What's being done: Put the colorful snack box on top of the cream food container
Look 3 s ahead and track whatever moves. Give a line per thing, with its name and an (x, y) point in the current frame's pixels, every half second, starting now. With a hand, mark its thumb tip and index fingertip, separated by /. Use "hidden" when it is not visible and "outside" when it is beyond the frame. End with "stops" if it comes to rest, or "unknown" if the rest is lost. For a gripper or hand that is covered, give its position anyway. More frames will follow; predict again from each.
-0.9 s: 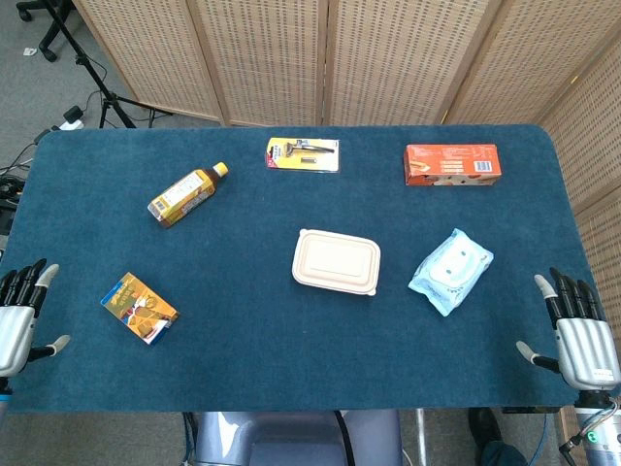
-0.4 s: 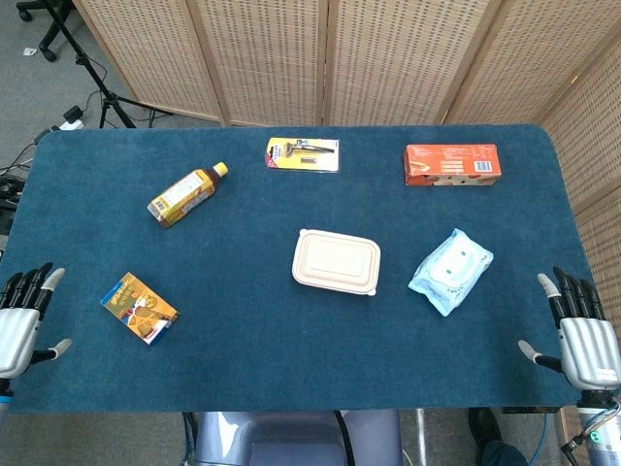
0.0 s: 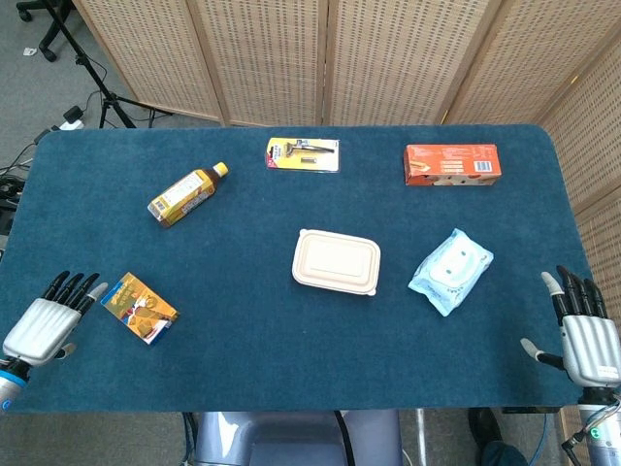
colorful snack box: (140, 308) (140, 308) (140, 308) (183, 270) (257, 249) (324, 252) (337, 254)
left robot hand: (75, 346)/(107, 283) (108, 338)/(150, 287) (131, 334)/(167, 296) (172, 299)/(208, 257) (248, 279)/(282, 235) (325, 280)/(353, 240) (336, 274)/(365, 223)
right robot hand: (522, 340)/(543, 273) (524, 338)/(546, 271) (527, 337)/(552, 269) (527, 336)/(553, 268) (529, 335)/(555, 267) stops

